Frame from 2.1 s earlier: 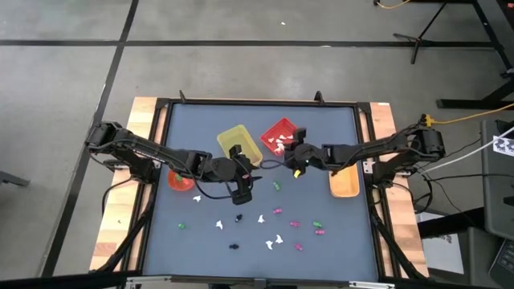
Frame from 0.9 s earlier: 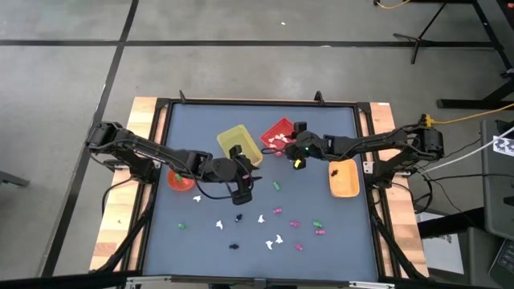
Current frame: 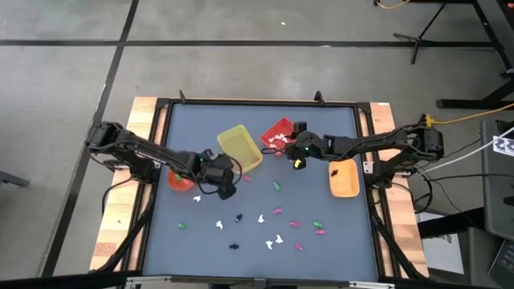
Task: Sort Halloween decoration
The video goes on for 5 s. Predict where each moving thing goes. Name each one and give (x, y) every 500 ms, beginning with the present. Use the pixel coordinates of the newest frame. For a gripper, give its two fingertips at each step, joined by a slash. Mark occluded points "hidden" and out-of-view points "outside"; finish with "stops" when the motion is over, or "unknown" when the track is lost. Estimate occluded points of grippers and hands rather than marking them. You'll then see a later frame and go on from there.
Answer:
robot's left gripper: (226, 171)/(230, 177) (226, 173)/(231, 178) (224, 174)/(229, 178) (225, 175)/(227, 177) (226, 178)/(226, 178) (232, 178)/(233, 179) (245, 159)/(245, 160) (239, 149)/(241, 152) stops
robot's right gripper: (285, 146)/(285, 137) (285, 146)/(285, 137) (285, 146)/(285, 137) (285, 146)/(285, 137) (285, 146)/(285, 137) (285, 146)/(286, 136) (285, 143)/(285, 133) (285, 154)/(285, 144) (279, 185)/(276, 175) (281, 188)/(281, 178) (278, 185)/(281, 175)

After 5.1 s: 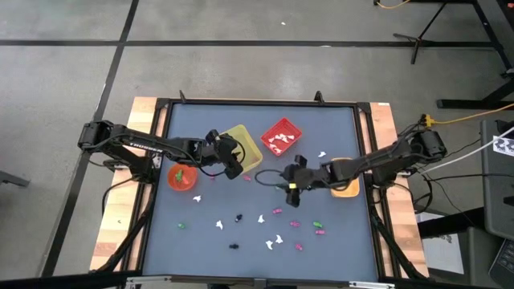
green figurine: (276, 186) (276, 186) (276, 186) (275, 186) (273, 188) (260, 193) (249, 196) (245, 196) stops
robot's left gripper: (237, 148)/(241, 153) (237, 148)/(241, 153) (237, 148)/(241, 153) (237, 148)/(241, 153) (249, 162)/(250, 169) (248, 194)/(246, 202) (247, 193)/(246, 202) (244, 192)/(243, 200) stops
robot's right gripper: (278, 186)/(280, 176) (273, 191)/(276, 182) (275, 190)/(279, 181) (276, 188)/(277, 186) (276, 188)/(276, 187) (257, 194)/(257, 192) (246, 197)/(246, 195) stops

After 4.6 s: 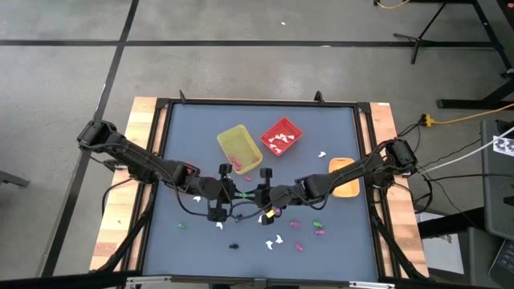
robot's left gripper: (243, 195)/(243, 197) (241, 195)/(241, 196) (207, 184)/(207, 186) (186, 174)/(186, 175) (187, 171)/(188, 176) stops
robot's right gripper: (246, 197)/(246, 195) (247, 205)/(246, 195) (265, 235)/(262, 223) (273, 242)/(270, 230) (280, 246)/(275, 235) (287, 254)/(279, 244) (283, 247)/(276, 237) (282, 247)/(275, 237) (279, 243)/(276, 238) (278, 242)/(276, 238) (274, 242)/(271, 238)

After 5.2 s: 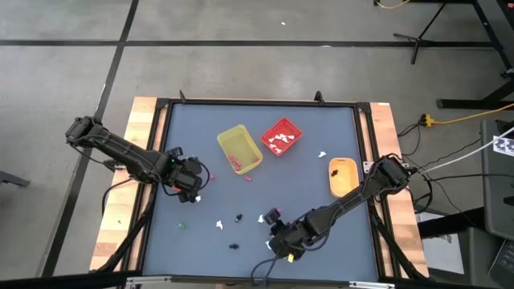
robot's right gripper: (273, 238)/(270, 234) (275, 237)/(272, 233) (274, 238)/(271, 228) (274, 239)/(273, 228) (275, 239)/(274, 229) (274, 236)/(274, 231) (274, 236)/(274, 232) (272, 236)/(272, 231) (275, 218)/(274, 214) (278, 186)/(278, 182) (284, 147)/(285, 143)

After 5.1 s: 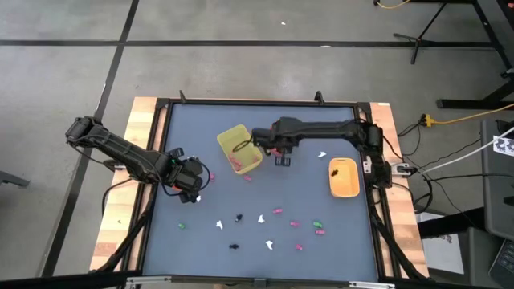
robot's left gripper: (191, 173)/(193, 178) (191, 173)/(193, 178) (197, 175)/(199, 180) (223, 193)/(224, 201) (223, 219)/(221, 227) (221, 221)/(219, 230) (222, 220)/(220, 229) (221, 219)/(220, 228) (221, 220)/(220, 228) stops
robot's right gripper: (285, 145)/(286, 142) (284, 140)/(285, 136) (283, 143)/(285, 133) (290, 152)/(292, 141) (294, 170)/(295, 157) (304, 188)/(306, 176) (297, 198)/(300, 186) (295, 202)/(296, 190) stops

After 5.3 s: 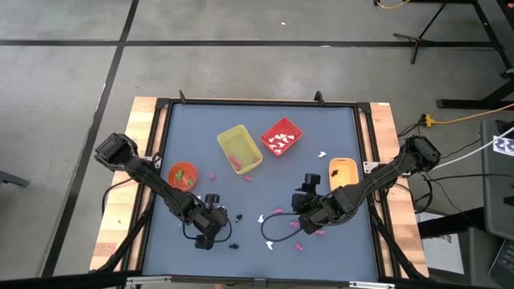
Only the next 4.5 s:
white ghost figurine: (219, 225) hidden (275, 161) (279, 136) (282, 141) (284, 144) stops
robot's left gripper: (220, 225)/(220, 227) (242, 215)/(242, 218) (277, 161)/(277, 163) (279, 134)/(280, 136) (276, 131)/(278, 136) (276, 130)/(279, 138) (278, 133)/(281, 140) (270, 132)/(272, 142) (245, 165)/(246, 175) (228, 198)/(228, 208)
robot's right gripper: (295, 203)/(296, 190) (296, 202)/(298, 189) (302, 201)/(302, 189) (295, 205)/(295, 192) (283, 213)/(283, 200) (282, 213)/(282, 200) (277, 219)/(277, 207) (277, 218)/(276, 206) (276, 216)/(276, 208) (276, 213)/(276, 210)

